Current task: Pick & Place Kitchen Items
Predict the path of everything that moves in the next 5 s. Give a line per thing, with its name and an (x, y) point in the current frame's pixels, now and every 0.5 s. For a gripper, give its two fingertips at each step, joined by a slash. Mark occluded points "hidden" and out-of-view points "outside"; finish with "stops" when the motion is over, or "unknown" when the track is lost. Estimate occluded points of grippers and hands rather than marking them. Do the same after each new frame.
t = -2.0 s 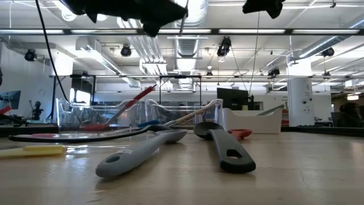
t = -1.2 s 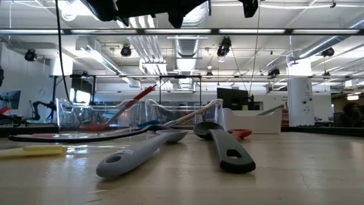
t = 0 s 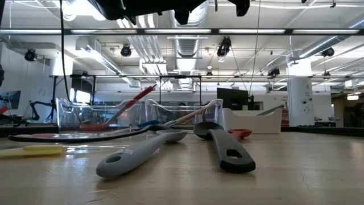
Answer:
thin gray utensil: (216, 2) (217, 5) (217, 2) (219, 2) (225, 7) (244, 34) (259, 64) (264, 89) (266, 104) (265, 112) (264, 114)
robot's left gripper: outside outside outside outside (217, 3)/outside (176, 14)/(179, 9) outside (150, 7)/(152, 3) (150, 7)/(152, 3) (147, 12)/(149, 8) (133, 54)/(132, 51)
robot's right gripper: outside outside outside outside outside (239, 34)/(240, 34) (258, 74)/(258, 75) (270, 93)/(270, 93) (264, 112)/(264, 112) (262, 108)/(264, 108) (257, 71)/(261, 74)

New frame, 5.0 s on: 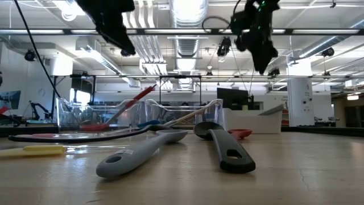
light gray serving spoon: (142, 151) (142, 151) (142, 151) (142, 151) (142, 151) (144, 141) (161, 92) (179, 43) (169, 41) (136, 71) (130, 92)
robot's left gripper: (133, 54)/(132, 51) (135, 85)/(119, 85) (164, 85)/(141, 89) (162, 109)/(140, 113) (167, 135)/(150, 138) (164, 146)/(155, 147) (158, 142)/(153, 143) (173, 58)/(170, 58) (154, 55)/(153, 55) (129, 79)/(128, 79) (125, 96)/(125, 96)
robot's right gripper: (257, 71)/(261, 74) (257, 40)/(259, 45) (257, 39)/(259, 44) (258, 40)/(259, 45) (258, 44)/(259, 49) (256, 44)/(256, 48) (255, 43)/(256, 48) (255, 44)/(256, 48) (253, 43)/(253, 47) (252, 43)/(252, 46) (249, 42)/(250, 46)

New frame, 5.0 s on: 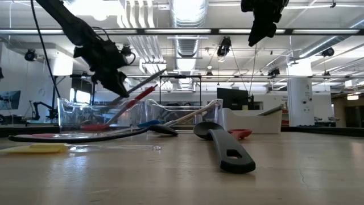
light gray serving spoon: (130, 92) (126, 106) (125, 109) stops
blue spatula with clear handle: (133, 129) (133, 129) (133, 129) (133, 129) (133, 129) (133, 129) (133, 129) (133, 129) (134, 125) (149, 81) (171, 26)
robot's left gripper: (125, 96)/(125, 96) (121, 108)/(121, 108) (121, 107)/(119, 108) (125, 81)/(126, 81) (146, 33)/(143, 24) (150, 33)/(146, 27) (127, 99)/(125, 104) (130, 119)/(127, 127) (129, 129)/(128, 131) (146, 88)/(146, 88) (177, 16)/(177, 16)
robot's right gripper: (249, 42)/(250, 46) (250, 42)/(250, 46) (250, 42)/(250, 46) (250, 42)/(250, 46) (248, 41)/(248, 45) (248, 41)/(248, 45) (247, 41)/(247, 44) (247, 41)/(247, 44) (246, 41)/(247, 44) (246, 41)/(247, 44) (218, 36)/(218, 39)

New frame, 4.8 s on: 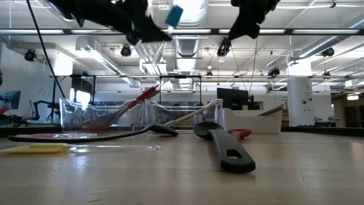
blue spatula with clear handle: (168, 33) (176, 15) (189, 11) (203, 9) (208, 9) (209, 10) (209, 16) (208, 23) (208, 30) (201, 68) (191, 89)
robot's left gripper: (170, 38)/(170, 38) (180, 8)/(180, 8) outside outside outside (211, 4)/(211, 2) (191, 25)/(192, 20) (163, 37)/(164, 32) (154, 18)/(155, 11) (153, 15)/(154, 9) (152, 14)/(152, 7)
robot's right gripper: (229, 36)/(229, 39) (205, 28)/(205, 31) (199, 14)/(199, 20) (198, 7)/(198, 15) (198, 11)/(198, 12) (199, 13)/(199, 14) (200, 15)/(200, 16) (210, 28)/(210, 28) (212, 46)/(212, 46) (209, 81)/(209, 81) (205, 95)/(205, 95)

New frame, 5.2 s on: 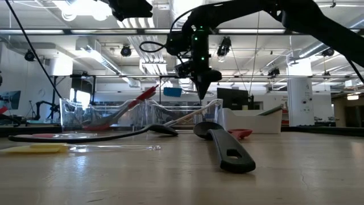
blue spatula with clear handle: (187, 93) (184, 99) (182, 103) (182, 105) (184, 114) (186, 117) (189, 121) stops
robot's left gripper: (151, 15)/(151, 10) (148, 17)/(149, 14) (146, 11)/(147, 8) (146, 11)/(147, 6) (146, 11)/(147, 7) (145, 12)/(146, 7) (145, 12)/(146, 7) (145, 13)/(145, 9) (139, 26)/(138, 23) (131, 65)/(132, 62) (127, 85)/(127, 82)
robot's right gripper: (202, 98)/(202, 98) (200, 107)/(200, 107) (195, 108)/(195, 108) (196, 108)/(195, 108) (195, 108)/(195, 108) (203, 103)/(202, 100) (211, 81)/(211, 78) (218, 45)/(219, 46) outside/(234, 2) (244, 0)/(243, 3) (233, 23)/(232, 25)

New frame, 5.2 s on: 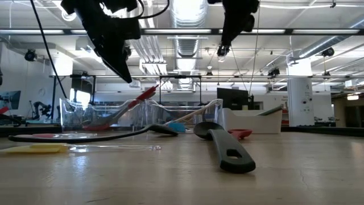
black serving spoon: (225, 145) (225, 145) (213, 145) (211, 144) (221, 142) (232, 140) (247, 118) (260, 70) (270, 26) (273, 20) (276, 15)
robot's left gripper: (128, 80)/(127, 77) (131, 70)/(129, 71) (132, 66)/(130, 67) (132, 66)/(130, 67) (132, 66)/(130, 67) (132, 66)/(130, 67) (132, 66)/(130, 67) (132, 66)/(130, 67) (153, 49)/(153, 46) (174, 44)/(175, 40) (177, 38)/(176, 37)
robot's right gripper: (224, 42)/(225, 43) (211, 73)/(214, 76) (201, 111)/(213, 118) (191, 137)/(209, 144) (197, 110)/(213, 117) (208, 146)/(225, 147) (210, 130)/(214, 131) (233, 80)/(236, 81) (238, 26)/(239, 28) (243, 3)/(243, 6) (271, 35)/(271, 37)

